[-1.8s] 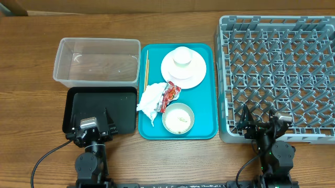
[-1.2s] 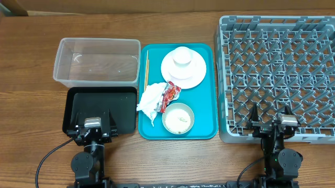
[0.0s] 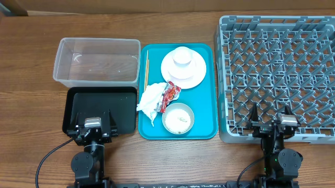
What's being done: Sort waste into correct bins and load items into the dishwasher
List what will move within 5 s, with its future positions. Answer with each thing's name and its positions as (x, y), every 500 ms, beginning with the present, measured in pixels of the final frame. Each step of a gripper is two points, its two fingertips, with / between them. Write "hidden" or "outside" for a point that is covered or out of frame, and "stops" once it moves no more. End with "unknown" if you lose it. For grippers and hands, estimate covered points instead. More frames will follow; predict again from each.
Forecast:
robot's left gripper: (79, 113)/(108, 110) (79, 113)/(108, 110) (79, 113)/(108, 110) (79, 113)/(108, 110) (84, 111)/(113, 108) (90, 104)/(120, 108) (109, 90)/(132, 86) (136, 91)/(138, 90) (148, 104)/(163, 105) (152, 96)/(161, 97) (162, 91)/(168, 92)

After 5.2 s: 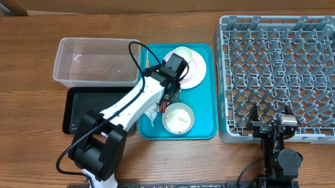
red snack wrapper: (170, 96) (170, 98) (171, 100) (171, 101) (170, 98) (170, 98) (169, 98) (169, 99) (170, 100) (168, 95) (171, 75)
robot's left gripper: (162, 93)/(169, 94) (163, 91)/(169, 91) (163, 91)/(168, 92) (163, 92)/(167, 93) (167, 89)/(167, 89) (162, 86)/(176, 88) (167, 92)/(174, 93) (154, 97)/(162, 99) (157, 106)/(164, 107) (162, 107)/(162, 107) (166, 82)/(166, 82)

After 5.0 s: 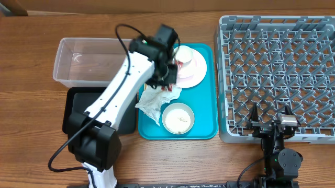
red snack wrapper: (171, 75) (138, 64) (115, 65) (111, 68) stops
crumpled white napkin: (157, 100) (157, 100) (157, 100) (157, 100) (157, 100) (157, 100) (157, 100) (157, 101) (158, 102) (150, 70) (120, 55)
robot's left gripper: (166, 82)/(166, 82) (121, 60)/(122, 60) (112, 71)/(114, 70) (105, 67)/(120, 59) (138, 78)/(158, 76) (153, 95)/(171, 97) (152, 95)/(166, 96) (153, 98)/(163, 99) (159, 99)/(159, 99) (149, 66)/(149, 66) (117, 53)/(118, 53)

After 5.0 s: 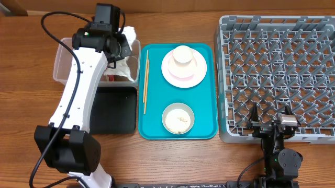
crumpled white napkin: (120, 55) (115, 62) (112, 66) stops
robot's left gripper: (117, 53)/(118, 53) (112, 61)/(112, 61) (101, 69)/(116, 63) (110, 66)/(111, 66) (136, 103)/(137, 103) (150, 112)/(151, 112) (144, 108)/(148, 107) stops

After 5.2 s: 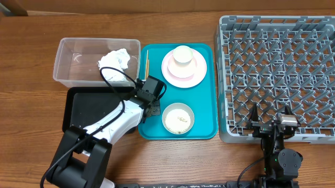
wooden chopstick: (147, 87) (148, 87) (153, 89) (156, 90) (156, 90) (156, 90) (156, 90) (154, 84) (146, 83) (117, 109) (104, 119)
robot's left gripper: (144, 107)/(149, 106) (146, 108)/(148, 108) (154, 111)/(155, 111) (150, 108)/(158, 107) (151, 91)/(159, 90) (150, 87)/(158, 86) (153, 86)/(157, 86) (155, 87)/(156, 87) (145, 78)/(145, 78) (102, 110)/(102, 110) (98, 118)/(98, 118)

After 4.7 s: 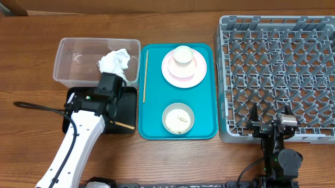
wooden chopstick: (106, 120) (103, 119) (102, 120) (117, 101) (137, 90) (154, 92) (155, 93) (157, 93) stops
robot's left gripper: (97, 118)/(97, 118) (93, 118)/(93, 118) (93, 120)/(93, 120) (94, 104)/(95, 104) (142, 84)/(143, 84) (155, 88)/(155, 88) (156, 90)/(156, 90) (157, 90)/(157, 89) (156, 88)/(158, 87) (153, 86)/(162, 85) (181, 100)/(181, 100)

